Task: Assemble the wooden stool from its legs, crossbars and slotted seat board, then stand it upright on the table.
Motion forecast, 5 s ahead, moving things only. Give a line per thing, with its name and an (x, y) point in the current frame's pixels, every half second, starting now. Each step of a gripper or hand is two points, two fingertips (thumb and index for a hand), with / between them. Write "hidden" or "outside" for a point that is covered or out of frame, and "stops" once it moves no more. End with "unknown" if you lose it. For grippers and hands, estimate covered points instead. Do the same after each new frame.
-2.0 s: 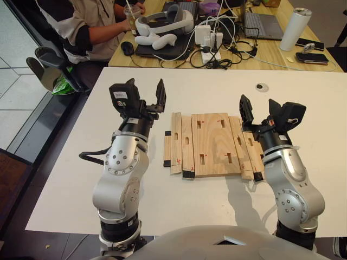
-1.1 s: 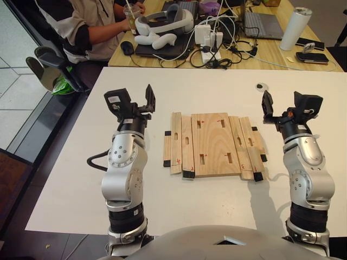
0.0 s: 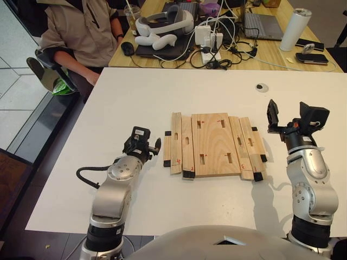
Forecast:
left gripper: (132, 135)/(159, 138) (135, 138)/(159, 146) (144, 133)/(168, 143) (156, 127)/(177, 138) (163, 123)/(179, 135) (157, 127)/(175, 139) (152, 130)/(176, 133) (152, 129)/(172, 136) (151, 129)/(170, 137) (153, 130)/(172, 139) (156, 134)/(173, 141)
right gripper: (272, 99)/(301, 102) (271, 93)/(303, 97) (273, 88)/(304, 91) (272, 84)/(304, 87) (268, 88)/(299, 89) (268, 91)/(299, 90) (265, 91)/(296, 89) (262, 89)/(293, 87) (260, 89)/(291, 87) (259, 91)/(288, 89) (258, 92)/(287, 91)
hand on the left: (102, 79)/(101, 87) (90, 97)/(86, 107) (86, 104)/(80, 116) (86, 103)/(80, 115) (86, 103)/(80, 115) (82, 110)/(77, 120) (86, 103)/(80, 114) (89, 96)/(84, 108) outside (62, 62)/(61, 72) (62, 64)/(58, 73)

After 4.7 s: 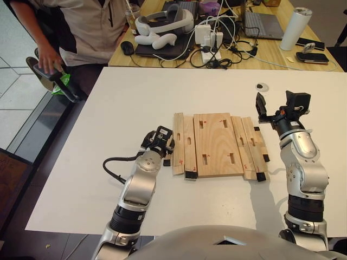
short wooden crossbar with black ends: (168, 149) (168, 149) (168, 148) (180, 123) (194, 92) (209, 61) (215, 63) (221, 65) (221, 68) (249, 96) (275, 126)
left gripper: (155, 131)/(173, 139) (157, 136)/(173, 142) (160, 142)/(174, 145) (172, 119)/(185, 123) (186, 88)/(198, 95) (200, 58)/(211, 67) (206, 59)/(217, 70) (213, 61)/(223, 73) (211, 66)/(224, 81) (188, 82)/(203, 93) (167, 94)/(183, 101)
right gripper: (258, 92)/(287, 90) (258, 92)/(287, 92) (259, 92)/(287, 93) (251, 81)/(274, 80) (242, 68)/(258, 64) (233, 55)/(241, 48) (224, 50)/(233, 45) (216, 45)/(224, 42) (217, 46)/(224, 43) (245, 77)/(252, 74) (271, 109)/(278, 108)
hand on the left: (62, 62)/(61, 72) (61, 65)/(57, 73) (61, 67)/(52, 74) (60, 67)/(51, 74) (59, 68)/(50, 75) (59, 68)/(49, 75) (87, 58)/(82, 65) (115, 48)/(115, 56) (116, 43)/(117, 49) (117, 43)/(117, 50) (122, 45)/(120, 53)
hand on the right: (117, 42)/(118, 47) (118, 39)/(119, 45) (119, 36)/(121, 43) (118, 35)/(120, 42) (118, 35)/(120, 42) (117, 35)/(119, 42) outside outside outside outside outside

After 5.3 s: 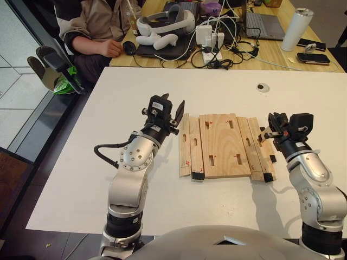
short wooden crossbar with black ends: (270, 129) (269, 131) (271, 133) (270, 132) (272, 128) (272, 127) (273, 126) (273, 125) (269, 125) (278, 124) (265, 123)
black-tipped wooden leg marked 1: (261, 149) (261, 149) (262, 150) (262, 149) (263, 146) (263, 146) (263, 145) (264, 145) (260, 145) (270, 143) (258, 142)
right gripper: (269, 113)/(275, 113) (267, 116)/(273, 116) (268, 120)/(274, 119) (266, 119)/(272, 119) (269, 115)/(275, 114) (269, 114)/(275, 113) (269, 113)/(275, 112) (269, 112)/(275, 111) (264, 112)/(270, 111) (274, 111)/(280, 110) (260, 108)/(266, 107)
hand on the left: (122, 46)/(120, 53) (122, 46)/(121, 52) (121, 46)/(120, 53) (118, 51)/(118, 56) (117, 49)/(115, 55) (117, 49)/(115, 55) (117, 49)/(115, 54) (117, 49)/(115, 54) (117, 44)/(115, 45) (119, 26)/(111, 15) (128, 54)/(128, 60)

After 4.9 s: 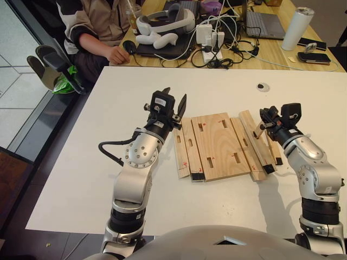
left gripper: (170, 87)/(186, 94) (170, 87)/(187, 94) (171, 87)/(187, 94) (171, 88)/(188, 94) (158, 91)/(175, 93) (144, 90)/(161, 89) (138, 88)/(155, 86) (138, 88)/(155, 86) (139, 88)/(156, 86) stops
right gripper: (260, 109)/(266, 108) (257, 105)/(265, 103) (254, 100)/(264, 98) (261, 69)/(271, 68) (271, 59)/(283, 58) (289, 32)/(302, 32) (284, 46)/(296, 45) (265, 69)/(277, 67) (286, 3)/(300, 3) (295, 11)/(308, 12) (280, 59)/(290, 59)
hand on the left: (128, 54)/(128, 60) (128, 53)/(128, 60) (127, 53)/(127, 60) (128, 53)/(127, 59) (127, 51)/(127, 57) (123, 44)/(118, 41) (122, 43)/(116, 38) (126, 50)/(126, 56) stops

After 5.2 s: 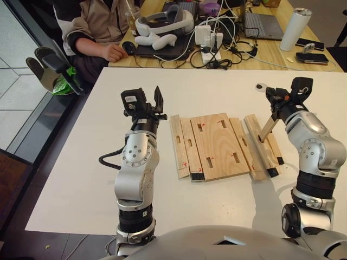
short wooden crossbar with black ends: (269, 127) (268, 127) (241, 138) (237, 140) stops
left gripper: (141, 88)/(157, 86) (142, 86)/(158, 84) (138, 86)/(154, 83) (137, 87)/(153, 84) (137, 88)/(153, 85) (142, 84)/(159, 81) (149, 79)/(166, 76) (156, 73)/(172, 71) (147, 73)/(164, 71) (139, 68)/(157, 65) (136, 65)/(155, 61)
right gripper: (267, 88)/(277, 88) (336, 67)/(342, 67) (248, 103)/(251, 102) (238, 97)/(241, 95) (252, 96)/(255, 94) (257, 98)/(260, 95) (260, 100)/(262, 97) (262, 102)/(265, 99) (254, 102)/(256, 99) (244, 105)/(246, 102) (240, 113)/(241, 109)
hand on the left: (125, 51)/(126, 56) (116, 47)/(114, 53) (111, 56)/(110, 62) outside outside outside outside (61, 4)/(53, 0) (105, 48)/(107, 54) outside outside

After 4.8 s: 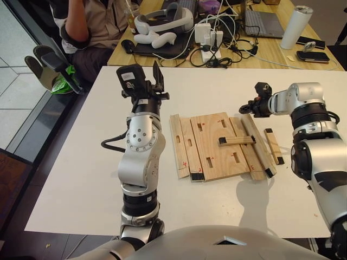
short wooden crossbar with black ends: (237, 140) (237, 141) (237, 142) (245, 114) (262, 65) (269, 57) (256, 78) (261, 84) (265, 98) (265, 117) (260, 119)
black-tipped wooden leg marked 1: (259, 144) (259, 145) (258, 146) (264, 120) (274, 77) (270, 76) (261, 91) (260, 94) (271, 103) (284, 117) (277, 122)
left gripper: (136, 64)/(155, 60) (137, 66)/(155, 62) (137, 67)/(155, 64) (138, 70)/(156, 67) (144, 74)/(161, 71) (149, 78)/(165, 75) (144, 83)/(161, 80) (142, 84)/(159, 81) (139, 86)/(156, 83) (137, 87)/(154, 84) (139, 83)/(156, 81)
right gripper: (239, 111)/(241, 108) (240, 116)/(243, 112) (241, 121)/(244, 115) (256, 95)/(260, 90) (285, 45)/(291, 44) (291, 43)/(298, 44) (282, 58)/(290, 60) (280, 55)/(288, 58) (290, 66)/(297, 68) (301, 86)/(307, 88) (294, 92)/(300, 95)
hand on the left: outside outside outside (100, 52)/(98, 60) (108, 62)/(104, 73) (109, 62)/(106, 72) (110, 62)/(106, 73) outside outside outside (125, 34)/(128, 37)

